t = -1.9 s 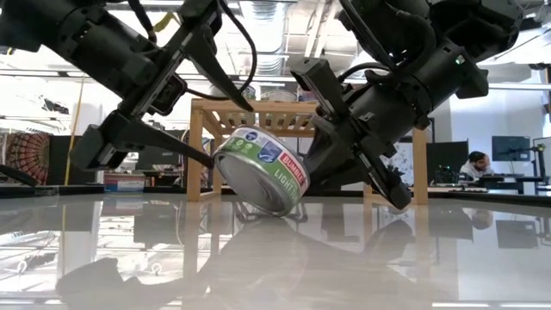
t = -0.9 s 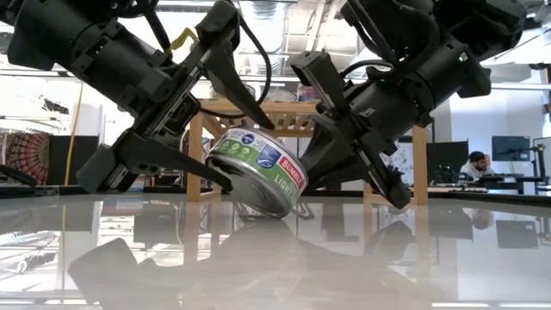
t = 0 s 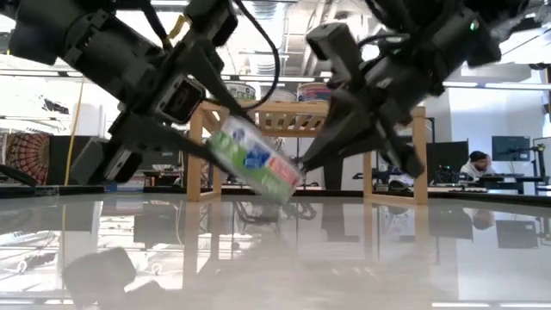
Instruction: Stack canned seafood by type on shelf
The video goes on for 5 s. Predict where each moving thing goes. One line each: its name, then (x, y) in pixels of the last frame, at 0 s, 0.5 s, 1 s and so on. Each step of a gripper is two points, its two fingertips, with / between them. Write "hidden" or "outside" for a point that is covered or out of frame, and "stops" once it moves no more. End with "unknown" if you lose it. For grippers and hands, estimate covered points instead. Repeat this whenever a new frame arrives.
green-label tuna can: (255, 160) (242, 65) (229, 2) (233, 30) (238, 58) (236, 71) stops
robot's left gripper: (236, 165)/(257, 134) (226, 72)/(238, 44) outside (218, 53)/(224, 37) (232, 74)/(238, 59) (230, 79)/(238, 63) (227, 84)/(236, 68) (230, 79)/(239, 59) (229, 80)/(238, 59) (227, 82)/(239, 57) (227, 79)/(239, 54)
robot's right gripper: (305, 166)/(307, 168) (362, 115)/(364, 116) (368, 110)/(369, 112) (359, 111)/(360, 113) (353, 115)/(354, 117) (356, 118)/(357, 120) (356, 118)/(357, 120) (356, 118)/(357, 120) (355, 118)/(356, 119) (351, 113)/(352, 115) (349, 111)/(350, 112)

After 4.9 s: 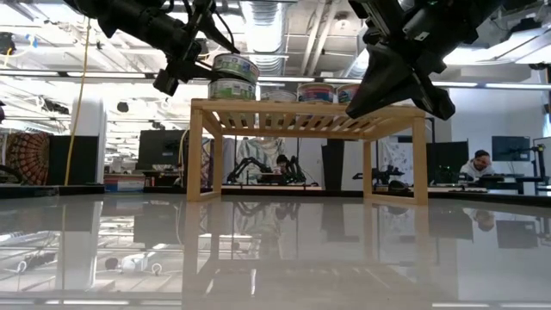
robot's left gripper: (227, 80)/(239, 55) (228, 79)/(240, 54) (227, 82)/(239, 58) (226, 85)/(237, 62) (225, 86)/(237, 62) (225, 85)/(237, 62) (224, 80)/(235, 55) (200, 68)/(212, 44) (190, 63)/(201, 39) (177, 82)/(191, 63) (140, 122)/(160, 118)
robot's right gripper: (351, 113)/(352, 115) (297, 36)/(297, 38) (235, 45)/(236, 46) (229, 60)/(230, 61) (211, 78)/(212, 78) (223, 96)/(224, 96) (224, 98)/(225, 98) (225, 98)/(226, 98) (264, 71)/(265, 72) (340, 127)/(341, 127) (387, 143)/(389, 144)

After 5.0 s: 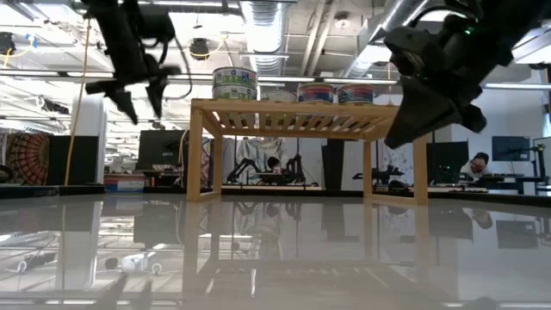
blue and pink salmon can: (124, 183) (124, 183) (124, 183) (107, 183) (90, 184) (64, 170) (58, 173) (61, 173) stops
robot's left gripper: (140, 122)/(160, 118) (127, 153)/(147, 152) (116, 175)/(137, 178) (108, 179)/(129, 184) (97, 172)/(116, 177) (34, 182)/(67, 181) (59, 127)/(90, 117) (90, 120)/(117, 110) (95, 119)/(125, 110) (92, 122)/(129, 113) (58, 140)/(99, 141)
robot's right gripper: (387, 143)/(389, 144) (382, 151)/(383, 152) (381, 150)/(383, 151) (389, 147)/(390, 148) (386, 141)/(387, 142) (376, 118)/(377, 120) (355, 86)/(356, 88) (351, 85)/(352, 87) (344, 91)/(345, 93) (338, 96)/(339, 98) (332, 103)/(333, 105)

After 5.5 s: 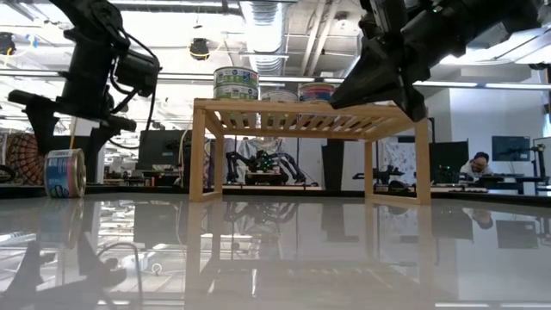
blue and pink salmon can: (65, 174) (69, 172) (86, 129) (165, 36) (231, 40) (296, 44) (309, 46) (311, 40) (315, 25) (319, 9) (322, 1)
robot's left gripper: (40, 153)/(81, 164) (46, 166)/(70, 171) (67, 131)/(91, 128) (151, 53)/(168, 30) (255, 35)/outside (294, 64)/(308, 25) (295, 66)/(309, 27) (302, 55)/(314, 16) (318, 17)/outside (320, 4)/outside (318, 4)/outside
robot's right gripper: (333, 102)/(334, 104) (334, 101)/(335, 103) (334, 102)/(335, 103) (351, 117)/(352, 119) (545, 129)/(548, 132) outside (486, 146)/(500, 160) (410, 50)/(432, 107) outside/(368, 5) outside/(355, 21) outside/(346, 35)

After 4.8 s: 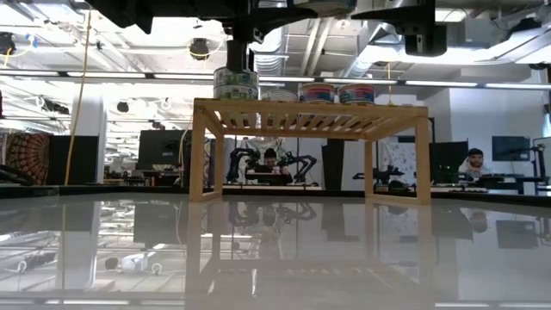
blue and pink salmon can: (322, 0) (323, 2) (322, 6) (322, 12) (330, 12) (354, 42) (370, 82) (371, 95) stops
robot's left gripper: outside (317, 7)/outside (316, 14)/outside (313, 33)/outside (295, 48)/outside (218, 3)/outside (192, 13)/outside (192, 17)/outside (192, 16)/outside (192, 16)/outside (198, 31)/outside
robot's right gripper: outside/(353, 25) outside/(342, 41) (332, 0)/(339, 37) (332, 3)/(339, 40) (336, 9)/(344, 43) (365, 36)/(376, 60) (375, 76)/(388, 93) (375, 87)/(391, 104) (377, 91)/(394, 108) (384, 80)/(401, 99) (409, 68)/(428, 90)

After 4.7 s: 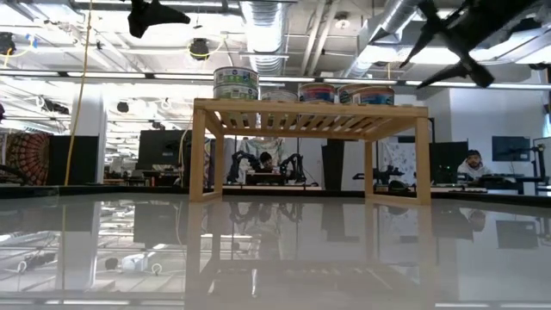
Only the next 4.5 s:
blue and pink salmon can: hidden hidden hidden hidden hidden hidden hidden (59, 167) (139, 170) (135, 170)
robot's left gripper: (191, 18)/outside (204, 55)/(218, 23) (159, 90)/(192, 61) outside outside outside outside outside/(3, 118) (203, 53)/outside (109, 90)/(153, 55)
robot's right gripper: (397, 68)/(413, 88) (421, 72)/(442, 96) (482, 95)/(505, 121) (510, 115)/(529, 139) (491, 113)/(513, 137) (452, 105)/(478, 132) (444, 100)/(471, 128) (445, 95)/(468, 125) (453, 84)/(473, 118) (448, 64)/(467, 104)

